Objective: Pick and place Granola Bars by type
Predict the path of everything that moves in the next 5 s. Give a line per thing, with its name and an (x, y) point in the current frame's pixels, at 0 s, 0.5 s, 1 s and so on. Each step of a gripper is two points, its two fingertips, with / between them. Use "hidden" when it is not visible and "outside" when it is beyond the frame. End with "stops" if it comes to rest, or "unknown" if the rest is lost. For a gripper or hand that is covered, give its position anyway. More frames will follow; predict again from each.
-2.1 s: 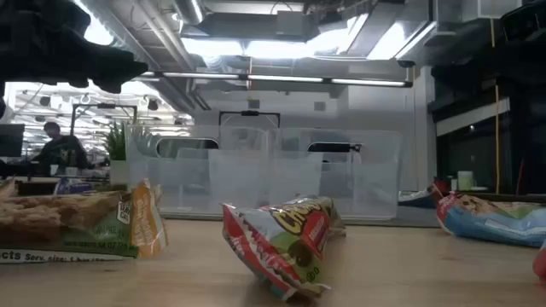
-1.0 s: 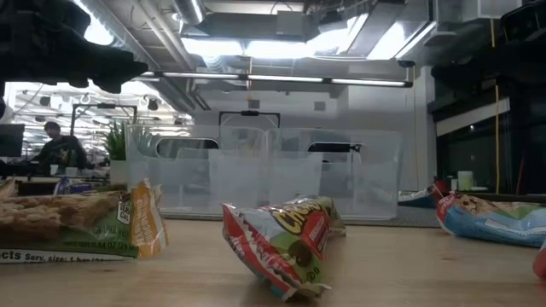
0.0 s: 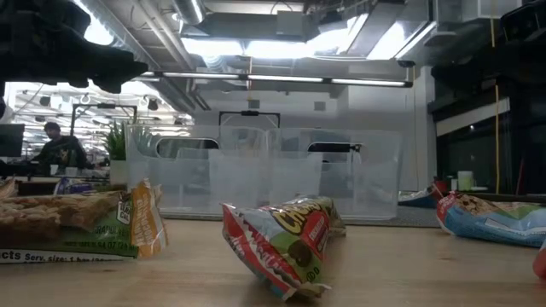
robot's left gripper: (147, 68)/(133, 59) (147, 66)/(133, 57) (146, 37)/(145, 20) outside (138, 21)/(145, 15) (95, 144)/(111, 139) (100, 170)/(117, 175) (104, 195)/(118, 200) (123, 187)/(123, 187) (200, 13)/(200, 13) outside
robot's right gripper: (473, 56)/(433, 73) outside/(437, 29) outside/(438, 24) outside outside outside outside outside outside outside/(447, 0) outside/(446, 2)

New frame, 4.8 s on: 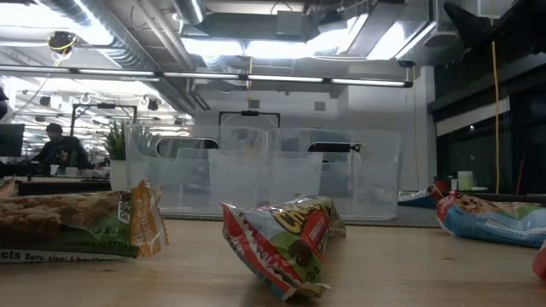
blue-purple wrapped granola bar: hidden hidden (249, 114) (249, 152) (249, 189) stops
green and silver granola bar: (5, 190) (5, 190) (5, 190) (5, 190) (5, 190) (5, 190) (5, 190) (5, 190) (6, 190) (16, 166) hidden
robot's left gripper: outside (276, 7)/(276, 6) (254, 123)/(254, 123) (262, 128)/(266, 125) (257, 56)/(265, 45) outside (35, 28)/(27, 15) outside outside outside outside
robot's right gripper: outside/(446, 2) outside/(446, 2) outside/(446, 2) outside/(446, 2) outside/(445, 4) outside/(442, 8) outside/(442, 9) outside/(441, 10) outside/(441, 11) outside/(441, 11) outside/(438, 15)

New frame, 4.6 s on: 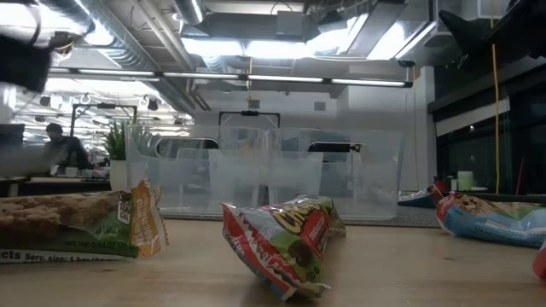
green and silver granola bar: (19, 160) hidden hidden hidden hidden (206, 134) (208, 188) (200, 191) stops
robot's left gripper: outside outside outside outside (230, 90)/(231, 89) (203, 129)/(206, 125) (214, 29)/outside outside outside outside (68, 251)/(31, 270)
robot's right gripper: outside/(441, 11) outside/(438, 17) outside/(437, 18) outside/(436, 20) outside/(433, 26) stops

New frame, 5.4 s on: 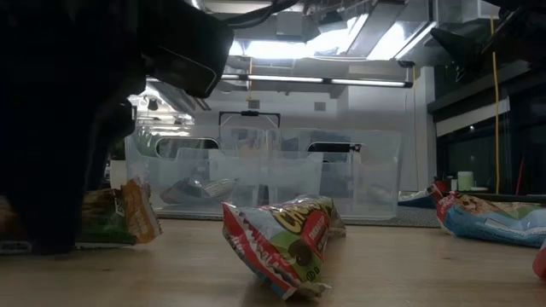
green and silver granola bar: (200, 191) (200, 191) (200, 191) (200, 191) (200, 191) (200, 191) (185, 190) (181, 190) stops
green and orange granola bar: (73, 219) (53, 200) hidden hidden (189, 11) (207, 108) (225, 175) (230, 189) stops
robot's left gripper: (69, 249)/(51, 262) (49, 154)/(47, 151) outside outside (217, 25)/(218, 24) (232, 117)/(233, 116) (238, 103)/(250, 89) outside outside (271, 58)/outside (267, 178)/(317, 151)
robot's right gripper: outside/(432, 30) outside/(431, 31) outside/(431, 31) outside/(431, 32) outside/(431, 33) outside/(430, 34) outside/(430, 34) outside/(430, 34) outside/(430, 34) outside/(430, 35) outside/(428, 41)

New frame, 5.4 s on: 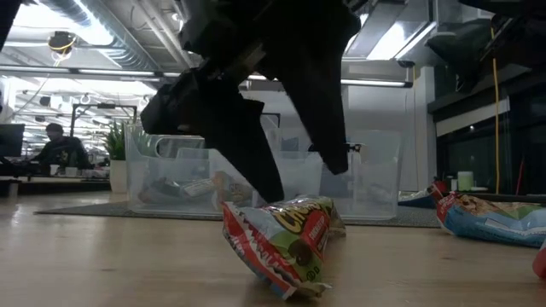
red and green Chewy granola bar: (285, 242) (284, 242) (284, 242) (267, 240) (233, 233) hidden hidden hidden hidden (325, 82) (342, 123)
robot's left gripper: (278, 197)/(329, 171) (306, 185)/(366, 148) (264, 205)/(345, 170) (246, 247)/(324, 230) (226, 251)/(255, 250) (318, 99)/(326, 93) outside outside outside (345, 101)/(346, 99) (355, 120)/(356, 118)

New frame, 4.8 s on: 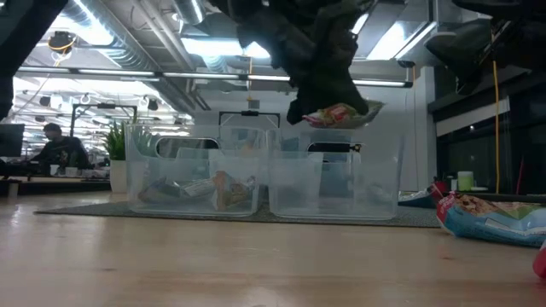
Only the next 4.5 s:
red and green Chewy granola bar: (343, 115) (341, 134) (342, 183) (334, 193) stops
robot's left gripper: (359, 116)/(360, 114) (351, 125)/(356, 119) (339, 126)/(353, 111) outside outside outside outside outside stops
robot's right gripper: (453, 1)/(427, 45) (453, 1)/(427, 44) (453, 1)/(427, 44) (453, 1)/(427, 44) outside/(432, 29) outside outside outside/(493, 77) outside outside

